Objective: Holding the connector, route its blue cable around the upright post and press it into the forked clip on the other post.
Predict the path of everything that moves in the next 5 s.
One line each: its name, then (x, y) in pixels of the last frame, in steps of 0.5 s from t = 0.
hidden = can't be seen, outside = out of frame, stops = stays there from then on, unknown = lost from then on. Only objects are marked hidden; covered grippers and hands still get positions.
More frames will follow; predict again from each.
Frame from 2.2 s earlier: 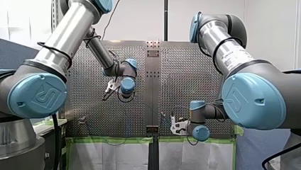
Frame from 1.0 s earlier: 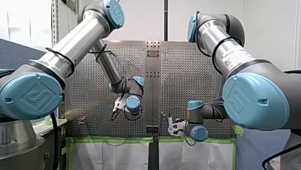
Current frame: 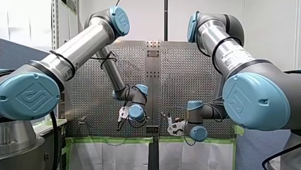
robot's left gripper: (142, 118) (145, 120) (145, 119) (147, 126) (148, 126) (149, 125) (152, 123) (154, 121) (156, 123) (157, 121) (158, 119)
robot's right gripper: (179, 123) (181, 122) (181, 122) (181, 122) (181, 122) (183, 121) (186, 120) (187, 119) (188, 117) (189, 116) (191, 115)

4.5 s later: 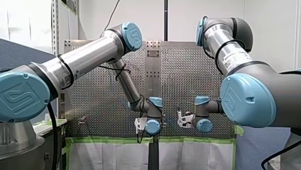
robot's left gripper: (157, 120) (157, 119) (157, 118) (156, 117) (156, 115) (155, 114) (154, 114) (156, 117) (159, 116) (160, 115) (162, 116)

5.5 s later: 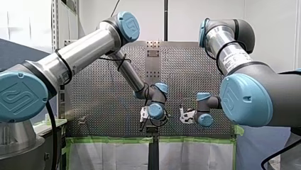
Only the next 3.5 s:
thin blue cable with connector: (139, 103) (142, 103) (145, 101) (148, 99) (150, 100) stops
robot's left gripper: (164, 116) (170, 109) (173, 104) (171, 97) (163, 90) (153, 82) (145, 76) (139, 82)
robot's right gripper: (191, 112) (191, 113) (192, 113) (192, 113) (192, 113) (192, 113) (193, 113) (196, 102)

